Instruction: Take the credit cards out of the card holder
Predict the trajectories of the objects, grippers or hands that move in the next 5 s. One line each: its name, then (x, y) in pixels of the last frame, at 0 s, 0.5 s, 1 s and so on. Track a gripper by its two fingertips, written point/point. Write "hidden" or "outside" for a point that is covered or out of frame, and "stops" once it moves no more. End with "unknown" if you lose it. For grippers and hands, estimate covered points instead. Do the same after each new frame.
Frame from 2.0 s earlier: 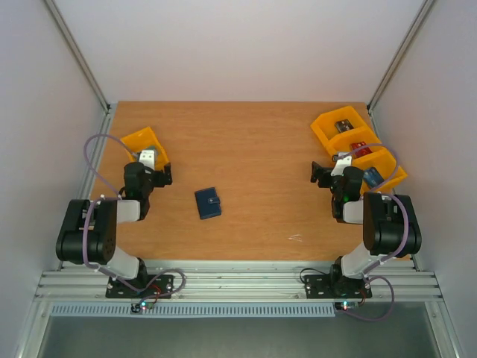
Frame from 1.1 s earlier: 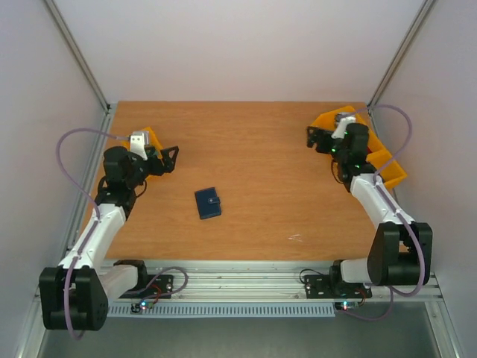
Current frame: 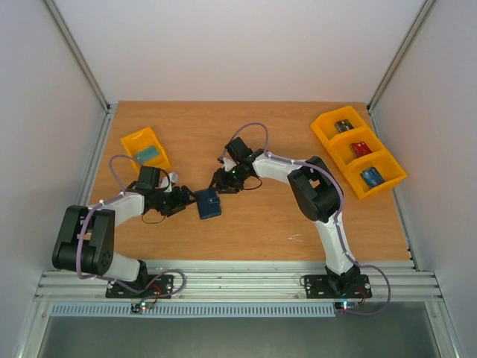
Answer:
dark blue card holder: (208, 204) (204, 206) (225, 175) (225, 143) (222, 130) (218, 133) (211, 132) (202, 128) (200, 130) stops
robot's left gripper: (186, 206)/(199, 199) (188, 200)/(200, 193) (186, 186)/(198, 181) (197, 145)/(204, 153) (214, 128)/(218, 144) (213, 134)/(215, 140) (207, 133)/(209, 134) (201, 132)/(203, 133) stops
robot's right gripper: (209, 193)/(216, 192) (208, 193)/(208, 193) (227, 163)/(227, 163) (233, 124)/(233, 124) (224, 118)/(224, 118) (224, 118)/(224, 118) (233, 110)/(239, 102) (212, 129)/(220, 117) (202, 131)/(209, 121) (205, 130)/(208, 125) (208, 128)/(208, 128)

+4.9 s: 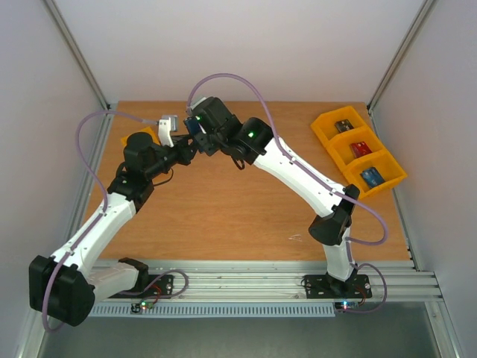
dark blue card holder: (200, 133) (203, 134) (207, 138) (209, 138) (211, 138) (216, 142) (217, 146) (218, 146) (218, 146) (218, 139) (219, 133)
robot's left gripper: (201, 135)/(203, 135) (202, 139)/(204, 139) (205, 142)/(207, 143) (206, 142)/(208, 143) (209, 142)/(211, 143) (213, 146)/(215, 148) (215, 151)/(216, 154) (218, 156)/(218, 159) (208, 136)/(218, 151) (200, 138)/(217, 151) (198, 135)/(215, 148)
robot's right gripper: (208, 128)/(208, 128) (224, 124)/(224, 124) (257, 120)/(257, 120) (232, 148)/(241, 131) (222, 141)/(231, 125) (228, 140)/(236, 125) (230, 151)/(234, 129) (223, 155)/(223, 143) (219, 148)/(219, 148) (229, 134)/(229, 134) (226, 133)/(226, 133)

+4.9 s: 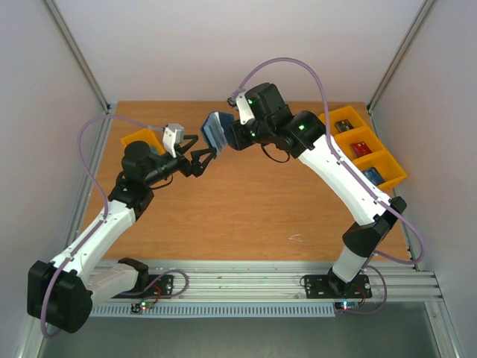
dark blue card holder: (219, 133) (219, 132) (213, 134) (207, 136) (203, 138) (201, 139) (207, 138) (215, 139) (218, 141) (215, 144) (207, 150)
blue credit card: (212, 134) (211, 134) (203, 136) (198, 137) (196, 138) (194, 138) (199, 138) (206, 140) (209, 142) (206, 145) hidden
robot's left gripper: (198, 136)/(216, 149) (202, 139)/(210, 145) (203, 139)/(207, 142) (202, 142)/(204, 143) (201, 144)/(204, 145) (200, 144)/(202, 145) (201, 144)/(206, 147) (194, 140)/(201, 145) (192, 140)/(198, 143) (198, 143)/(206, 153) (200, 150)/(202, 151)
robot's right gripper: (227, 132)/(227, 132) (227, 132)/(227, 132) (223, 135)/(223, 135) (216, 147)/(227, 127) (193, 147)/(209, 123) (197, 138)/(204, 128) (207, 129)/(207, 129) (221, 134)/(221, 134) (219, 135)/(219, 134) (216, 141)/(216, 141) (224, 135)/(226, 130)

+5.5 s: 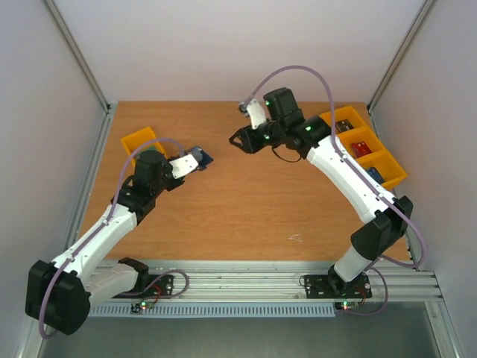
dark blue card holder: (195, 159) (200, 152) (202, 150) (199, 144) (199, 141) (200, 141) (205, 132) (209, 133) (210, 134) stops
blue credit card: hidden (195, 150) (194, 150) (190, 145) (190, 143) (193, 142) (199, 135) (203, 137) (204, 139) stops
robot's left gripper: (180, 158)/(182, 160) (183, 152)/(185, 154) (192, 154)/(195, 155) (190, 146)/(192, 147) (188, 147)/(190, 147) (192, 147)/(194, 147) (200, 138)/(201, 139) (203, 141)/(203, 143) (203, 144)/(204, 147) stops
robot's right gripper: (230, 143)/(234, 136) (197, 143)/(198, 140) (196, 145)/(197, 144) (211, 146)/(212, 145) (189, 148)/(189, 147) (198, 139)/(199, 139) (211, 140)/(211, 137) (212, 145)/(213, 139) (216, 150)/(215, 140) (214, 150)/(214, 137) (214, 145)/(214, 144)

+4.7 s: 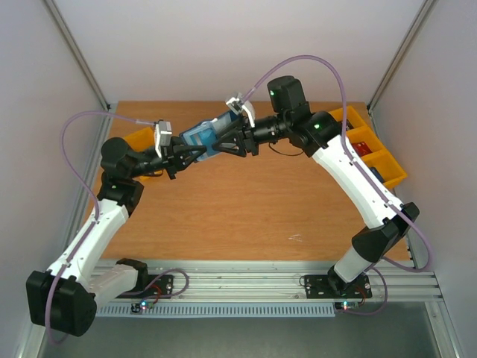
dark blue card holder: (212, 135) (211, 138) (211, 142) (214, 145) (215, 145) (215, 146) (216, 146) (217, 146) (218, 146) (216, 153) (212, 163)
blue credit card: (205, 140) (206, 143) (208, 147) (213, 151) (215, 151) (215, 151) (217, 150) (223, 147) (230, 144) (252, 134) (281, 121)
robot's left gripper: (206, 145)/(206, 148) (206, 149)/(206, 151) (208, 151)/(210, 159) (209, 152)/(209, 158) (209, 155)/(209, 157) (209, 154)/(209, 156) (209, 154)/(209, 156) (209, 153)/(210, 158) (209, 155)/(210, 157) (207, 158)/(208, 160) (204, 169)/(206, 170)
robot's right gripper: (214, 150)/(213, 139) (215, 146)/(215, 146) (218, 146)/(218, 146) (222, 149)/(222, 149) (225, 149)/(225, 148) (225, 150)/(225, 147) (220, 151)/(220, 151) (224, 148)/(224, 148) (232, 145)/(232, 145) (254, 134)/(254, 134) (285, 121)/(285, 121)

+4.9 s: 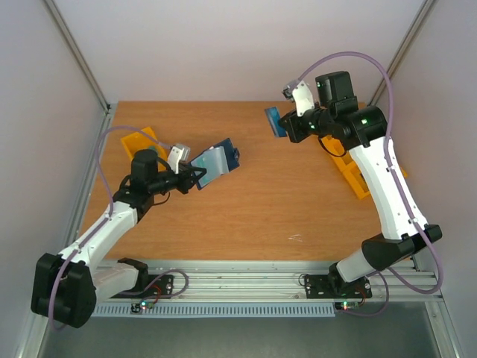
dark blue card holder: (213, 163) (203, 167) (198, 162) (197, 160) (199, 160) stops
blue credit card: (277, 122) (297, 117) (328, 128) (353, 146) (364, 167) (369, 176) (371, 177) stops
robot's left gripper: (205, 169)/(206, 170) (197, 175)/(199, 175) (191, 168)/(193, 168) stops
robot's right gripper: (278, 122)/(278, 122) (299, 119)/(299, 119) (336, 127)/(336, 127) (376, 149)/(376, 149) (385, 155)/(385, 155) (380, 170)/(380, 170) (378, 173)/(378, 173) (376, 177)/(378, 174) (371, 178)/(374, 171) (376, 152)/(381, 149) (369, 173)/(369, 173)

